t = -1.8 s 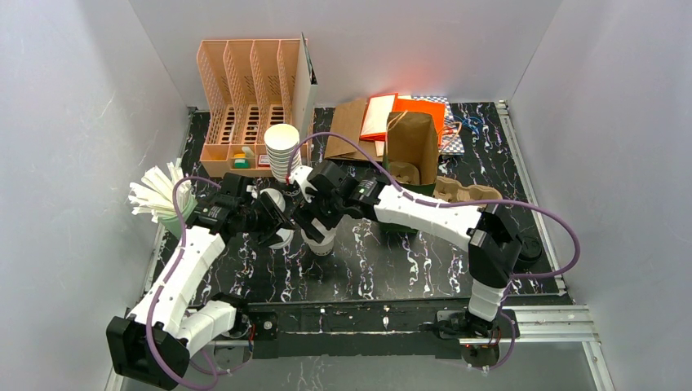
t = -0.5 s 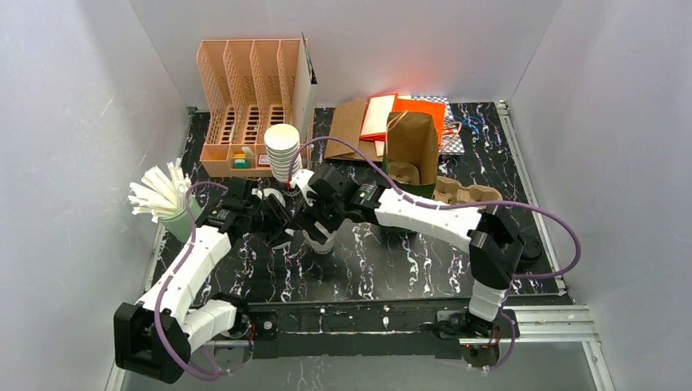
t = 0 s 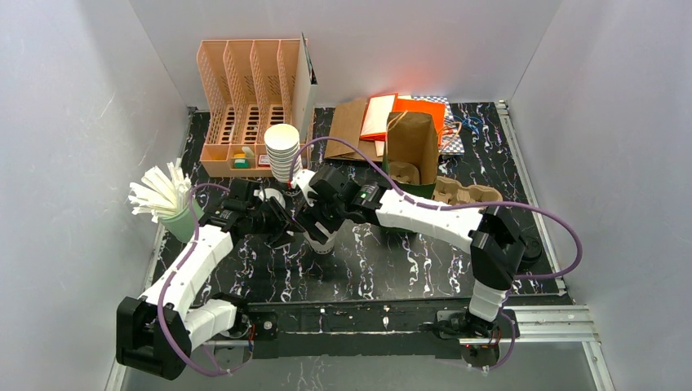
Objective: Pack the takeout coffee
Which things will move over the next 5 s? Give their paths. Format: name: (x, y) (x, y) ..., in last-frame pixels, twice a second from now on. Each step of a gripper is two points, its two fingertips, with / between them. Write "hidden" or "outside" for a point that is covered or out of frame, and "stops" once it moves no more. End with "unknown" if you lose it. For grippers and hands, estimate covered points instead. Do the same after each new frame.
robot's left gripper: (295, 238)/(303, 230) (296, 239)/(303, 231) (297, 239)/(304, 231) (297, 239)/(304, 231) (291, 232)/(300, 224) (289, 229)/(298, 221) (290, 215)/(308, 207) (300, 205)/(325, 205) (302, 210)/(331, 218) (304, 214)/(333, 226) (306, 218)/(334, 231)
robot's right gripper: (313, 236)/(328, 215) (313, 237)/(328, 215) (314, 237)/(329, 215) (314, 237)/(329, 215) (313, 238)/(330, 214) (308, 227)/(327, 205) (338, 213)/(347, 210) (344, 231)/(352, 231) (341, 223)/(349, 223) stops

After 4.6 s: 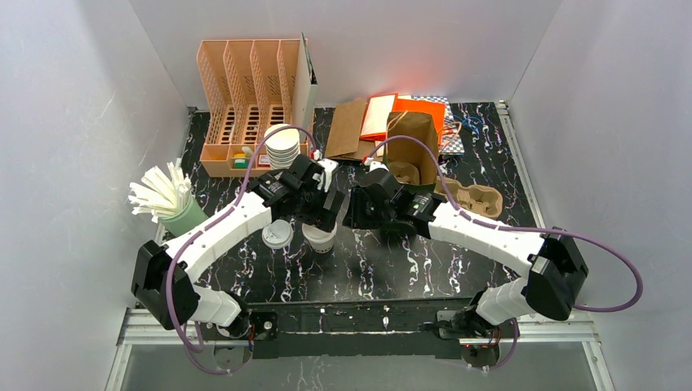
robot's left gripper: (304, 215)/(333, 227) (307, 218)/(333, 230) (309, 217)/(334, 230) (308, 218)/(333, 230) (306, 218)/(331, 230) (302, 218)/(333, 230) (304, 207)/(337, 216) (297, 233)/(322, 226) (304, 250)/(315, 239) (312, 247)/(317, 240) (314, 244)/(317, 239)
robot's right gripper: (344, 221)/(352, 221) (344, 222)/(353, 221) (346, 222)/(355, 222) (346, 222)/(355, 222) (346, 223)/(355, 223) (345, 229)/(355, 228) (346, 229)/(358, 226) (336, 220)/(356, 211) (317, 211)/(333, 197) (316, 212)/(326, 203) (317, 215)/(325, 207)

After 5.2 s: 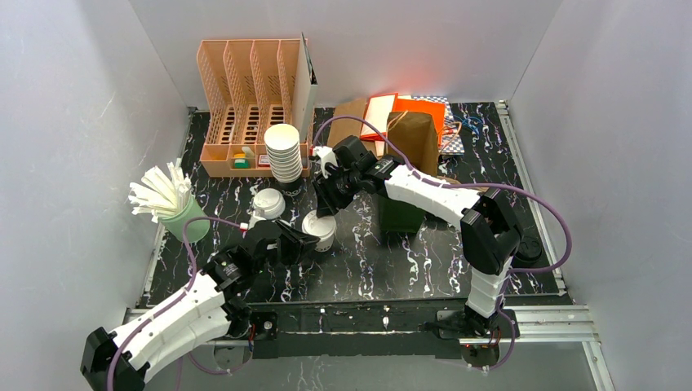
robot's left gripper: (315, 243)/(317, 237) (314, 240)/(316, 235) (315, 242)/(317, 237) (316, 242)/(317, 238) (317, 243)/(318, 239) (313, 244)/(319, 233) (299, 239)/(310, 227) (274, 221)/(285, 209) (261, 218)/(274, 205) stops
robot's right gripper: (317, 215)/(325, 208) (318, 214)/(325, 208) (318, 214)/(325, 208) (319, 215)/(325, 209) (318, 215)/(325, 209) (317, 210)/(324, 204) (317, 213)/(338, 198) (310, 220)/(332, 200) (314, 231)/(335, 210) (310, 228)/(330, 207) (309, 226)/(327, 206)

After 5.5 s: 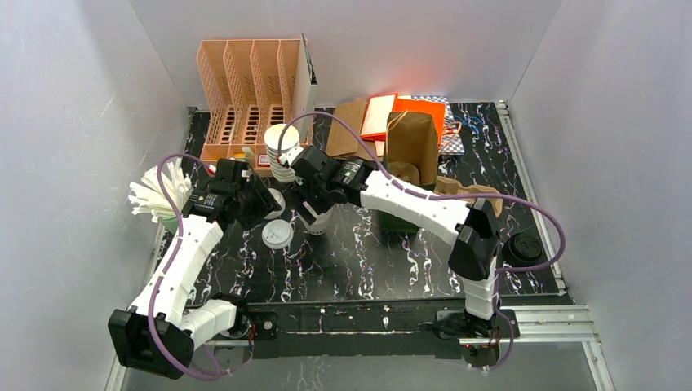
white lidded coffee cup: (315, 214) (326, 172) (377, 141) (426, 129) (422, 143) (425, 150) (423, 155) (408, 161) (401, 168) (397, 175) (397, 175)
green paper bag: (409, 173) (409, 173) (409, 173) (409, 173) (409, 173) (409, 173) (409, 173) (401, 180) (394, 192) (387, 204) (387, 204)
brown pulp cup carrier: (403, 180) hidden hidden (403, 180) (403, 180) (403, 180) (403, 180) (398, 186) (391, 199) (383, 213) (382, 214)
robot's left gripper: (264, 219)/(279, 207) (274, 205)/(289, 194) (302, 179)/(317, 170) (368, 144)/(390, 141) (368, 136)/(391, 133) (370, 121)/(394, 120) (376, 134)/(394, 133) (380, 139)/(382, 139) (365, 164)/(368, 163) (331, 153)/(351, 139) (349, 130)/(366, 123)
robot's right gripper: (306, 216)/(325, 196) (317, 187)/(341, 167) (369, 134)/(404, 120) (423, 140)/(462, 134) (410, 147)/(448, 141) (410, 157)/(447, 152) (413, 152)/(447, 152) (396, 151)/(428, 149) (390, 159)/(420, 156) (387, 165)/(417, 161) (387, 165)/(417, 161)

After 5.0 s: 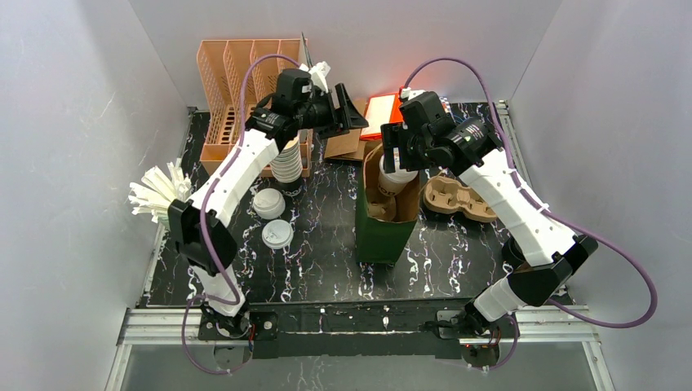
white lidded coffee cup: (397, 175) (395, 176) (393, 178) (389, 176) (390, 192) (384, 205) hidden hidden hidden hidden hidden
green paper bag: (387, 204) (386, 204) (385, 206) (386, 210) (383, 207) (385, 201) (391, 204) (397, 211) (397, 209) (400, 210) (403, 212)
robot's left gripper: (350, 131)/(368, 124) (371, 133)/(386, 138) (384, 140)/(386, 141) (375, 147)/(377, 148) (366, 152)/(367, 153) (362, 150)/(363, 151) (371, 154)/(372, 155) (377, 158)/(378, 159) (378, 159)/(379, 160) (380, 163)/(381, 164) (383, 162)/(384, 163)
robot's right gripper: (387, 165)/(417, 161) (385, 166)/(415, 162) (384, 168)/(413, 163) (378, 168)/(408, 162) (384, 190)/(412, 179) (376, 210)/(402, 193) (375, 203)/(402, 186) stops

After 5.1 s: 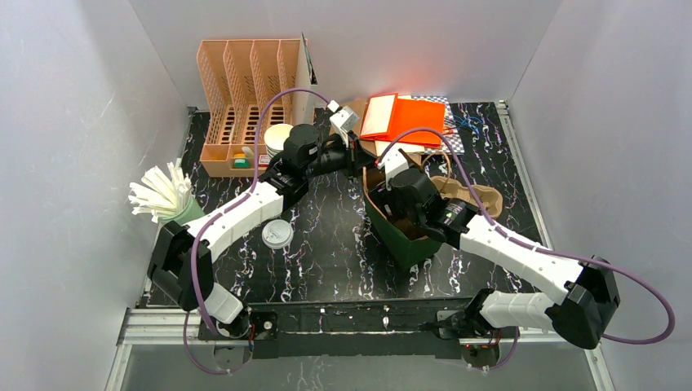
green paper bag: (404, 213) (404, 208) (403, 204) (405, 202) (409, 202) (412, 200) (413, 198) (415, 195) (419, 199) (418, 206) (418, 206)
robot's left gripper: (383, 162)/(384, 163) (383, 160)/(385, 161) (383, 158)/(384, 159) (388, 159)/(389, 160) (390, 154)/(391, 155) (393, 152)/(394, 153) (399, 145)/(399, 145) (398, 147)/(399, 148) (397, 152)/(398, 152) (396, 157)/(397, 158) (396, 158)/(397, 158)
robot's right gripper: (379, 204)/(403, 189) (380, 205)/(404, 191) (381, 202)/(405, 189) (379, 191)/(403, 178) (381, 190)/(406, 178) (384, 192)/(409, 180) (390, 189)/(416, 177) (391, 184)/(418, 173) (393, 188)/(420, 176) (394, 195)/(420, 182) (392, 198)/(418, 186)

